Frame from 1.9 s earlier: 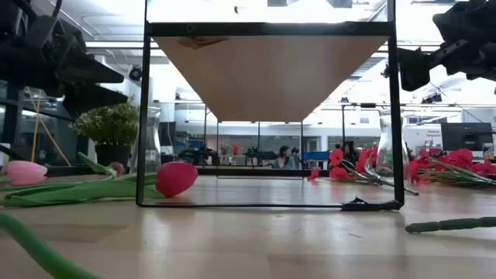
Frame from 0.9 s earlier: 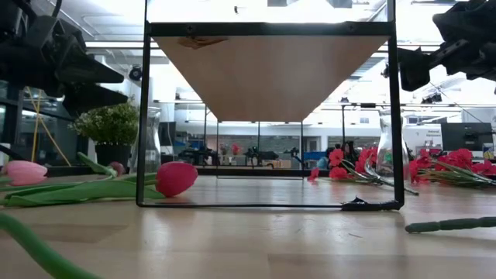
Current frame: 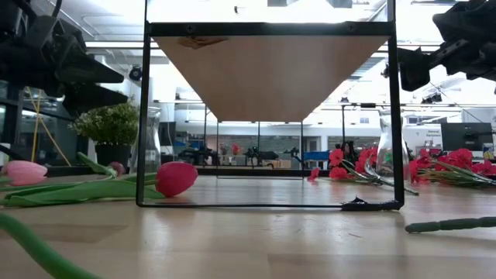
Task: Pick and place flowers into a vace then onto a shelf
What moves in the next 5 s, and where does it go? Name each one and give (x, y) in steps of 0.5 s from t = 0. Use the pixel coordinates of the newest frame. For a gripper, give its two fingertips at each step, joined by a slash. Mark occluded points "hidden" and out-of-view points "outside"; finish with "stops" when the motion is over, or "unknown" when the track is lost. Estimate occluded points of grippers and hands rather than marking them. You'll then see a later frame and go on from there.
robot's left gripper: (126, 99)/(123, 79) (129, 65)/(120, 24) outside outside outside outside outside outside outside stops
robot's right gripper: (436, 17)/(396, 46) outside/(391, 34) outside outside outside outside outside outside outside outside outside

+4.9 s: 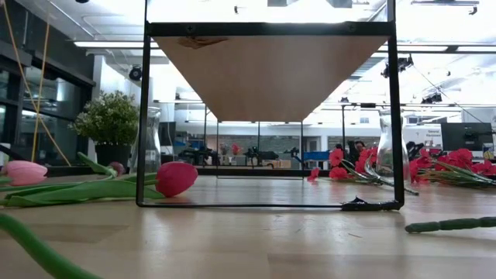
robot's left gripper: outside outside outside outside outside outside outside outside outside (120, 0)/outside (121, 9)/outside
robot's right gripper: outside outside outside outside (416, 20)/(451, 43) (407, 77)/(450, 100) (391, 100)/(430, 126) (401, 105)/(440, 132) (398, 105)/(436, 132) (391, 110)/(427, 136) (387, 144)/(423, 166)

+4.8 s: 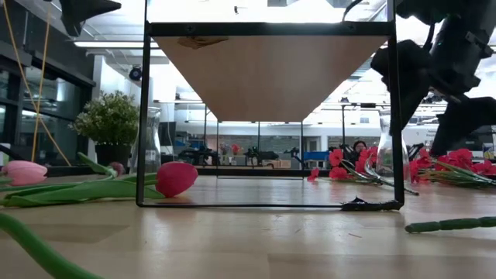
bunch of red flowers: (359, 167) (359, 167) (359, 167) (359, 167) (359, 167) (359, 167) (359, 167) (359, 167) (360, 168) (352, 169) (346, 171)
robot's left gripper: (121, 7)/outside (120, 11)/outside (120, 15)/outside (120, 15)/outside (120, 20)/outside stops
robot's right gripper: (395, 135)/(432, 156) (386, 167)/(424, 183) (374, 180)/(412, 192) (374, 182)/(411, 192) (380, 184)/(418, 192) (378, 185)/(415, 192) (382, 195)/(419, 200) (382, 193)/(420, 197) (396, 195)/(419, 198) (399, 196)/(406, 197) (399, 196)/(399, 196)

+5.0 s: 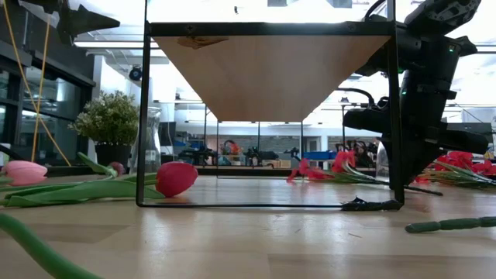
bunch of red flowers: (346, 171) (346, 162) (343, 148) (341, 125) (342, 101) (341, 73) (345, 48) (355, 40) (365, 31) (374, 24) (376, 18)
robot's right gripper: (399, 196)/(399, 196) (394, 178)/(395, 178) (385, 156)/(385, 156) (381, 131)/(381, 131) (370, 104)/(370, 104) (361, 77)/(361, 77) (371, 56)/(371, 56) (379, 50)/(379, 50) (380, 51)/(380, 51) (393, 56)/(393, 56) (390, 54)/(390, 54)

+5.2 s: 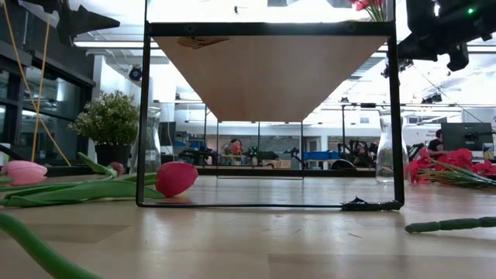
bunch of red flowers: (376, 15) (376, 22) (374, 25) (373, 28) (370, 33) (368, 42) (370, 44) (371, 46) (372, 49) (373, 59) (375, 73)
robot's right gripper: (389, 55)/(389, 55) (390, 61)/(390, 61) (390, 66)/(390, 66) (387, 70)/(387, 71) (385, 76)/(385, 76) (381, 84)/(382, 84) (380, 88)/(381, 88) (380, 93)/(380, 93) (381, 96)/(381, 97) (379, 98)/(382, 99) (377, 98)/(384, 100)

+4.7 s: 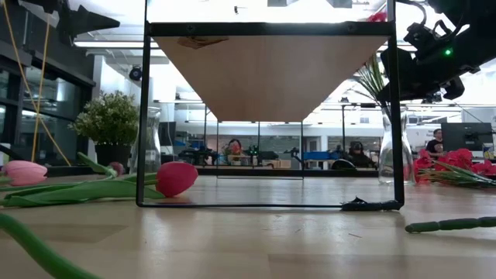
bunch of red flowers: (374, 65) (377, 78) (379, 81) stops
robot's right gripper: (378, 98)/(383, 99) (377, 99)/(385, 101) (379, 97)/(389, 100) (384, 93)/(391, 99) (393, 81)/(395, 92) (438, 82)/(438, 95) outside outside (491, 49)/outside (477, 74)/(482, 79) (448, 31)/(449, 40)

